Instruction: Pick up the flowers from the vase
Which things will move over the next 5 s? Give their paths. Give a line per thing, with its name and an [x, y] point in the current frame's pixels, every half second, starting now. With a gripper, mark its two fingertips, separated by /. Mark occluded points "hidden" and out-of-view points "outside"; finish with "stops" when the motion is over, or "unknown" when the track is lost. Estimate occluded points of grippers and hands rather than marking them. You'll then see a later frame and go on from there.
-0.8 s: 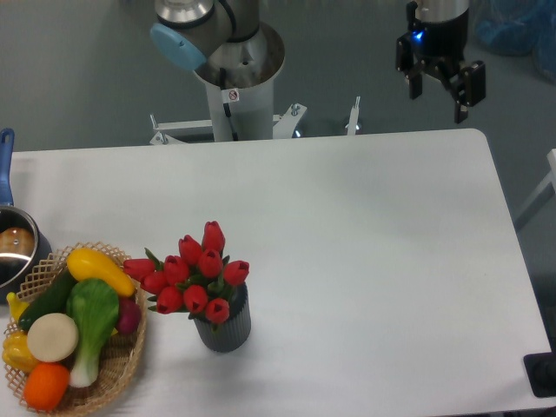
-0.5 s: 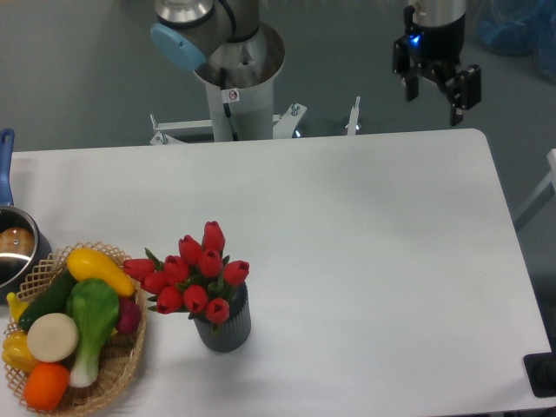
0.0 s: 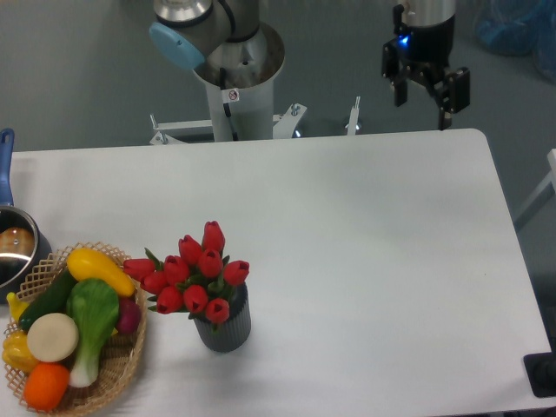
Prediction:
gripper: [439, 128]/[400, 106] [426, 137]/[382, 117] [406, 156]/[360, 137] [380, 181]/[332, 160] [355, 203]/[309, 179] [309, 226]/[267, 196] [268, 249]/[230, 212] [258, 260]/[220, 221] [251, 289]/[215, 247] [246, 306]/[212, 263] [234, 307]/[202, 263]

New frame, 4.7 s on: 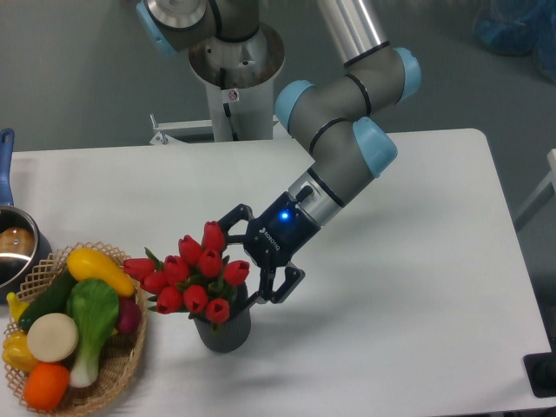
red tulip bouquet: [193, 277] [189, 275] [185, 273] [184, 273] [188, 263] [192, 250] [188, 232] [183, 212] [183, 191] [176, 161] [238, 169]
gripper: [242, 307]/[209, 264] [231, 308]/[199, 264] [216, 309]/[190, 269] [202, 300]/[193, 285] [205, 293]/[202, 288] [206, 279]/[203, 274] [198, 260]/[194, 255] [193, 245]/[189, 239] [191, 224]/[187, 219] [180, 188]/[175, 182] [257, 203]/[250, 199]

